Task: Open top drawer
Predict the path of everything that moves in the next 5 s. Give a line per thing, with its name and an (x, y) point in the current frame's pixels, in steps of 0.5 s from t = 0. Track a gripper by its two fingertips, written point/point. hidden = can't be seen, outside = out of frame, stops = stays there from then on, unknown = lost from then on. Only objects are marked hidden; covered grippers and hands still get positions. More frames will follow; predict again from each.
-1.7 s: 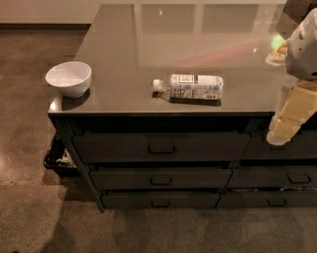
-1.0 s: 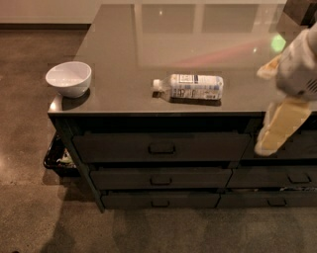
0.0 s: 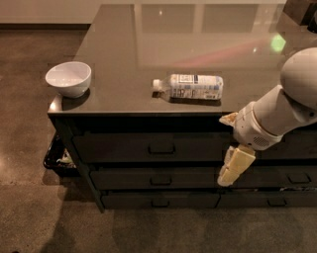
robot gripper with yellow fingers: (220, 120)/(222, 184) (215, 125)/(214, 187) (210, 129)/(207, 191) (206, 129)/(204, 189) (196, 127)/(195, 185) (190, 127)/(189, 184) (187, 123)/(187, 178) (184, 120)/(185, 173) (180, 122)/(183, 174) (178, 125)/(182, 177) (176, 128)/(182, 180)

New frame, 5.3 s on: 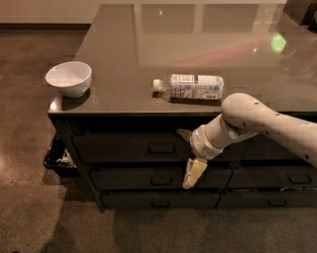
dark gray drawer with metal handle: (161, 144) (161, 147) (161, 148) (162, 149) (162, 152) (162, 155) (162, 158) (163, 161) (163, 164) (163, 165) (163, 167)
robot gripper with yellow fingers: (177, 131)/(186, 187) (176, 134)/(187, 189) (176, 135)/(186, 192) (177, 137)/(188, 194) (178, 142)/(189, 198) (178, 146)/(189, 203) (177, 150)/(187, 209) (177, 157)/(188, 216) (178, 165)/(188, 226) (179, 174)/(187, 238) (180, 183)/(187, 249)

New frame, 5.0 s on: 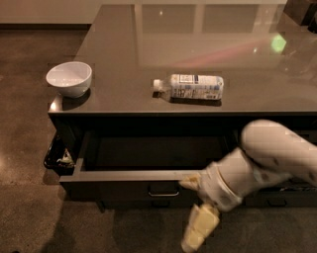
dark gray drawer with metal handle: (163, 167) (163, 167) (163, 167) (163, 167) (163, 167) (163, 167) (163, 169) (163, 172) (163, 176) (164, 178) (164, 181)
robot gripper with yellow fingers: (180, 183)/(187, 249) (186, 196)/(194, 251) (187, 188)/(193, 251) (188, 171)/(194, 241) (184, 165)/(192, 228) (179, 169)/(188, 231) (178, 173)/(188, 238) (178, 177)/(189, 240) (179, 183)/(189, 250) (179, 188)/(189, 251) (183, 203)/(193, 251)

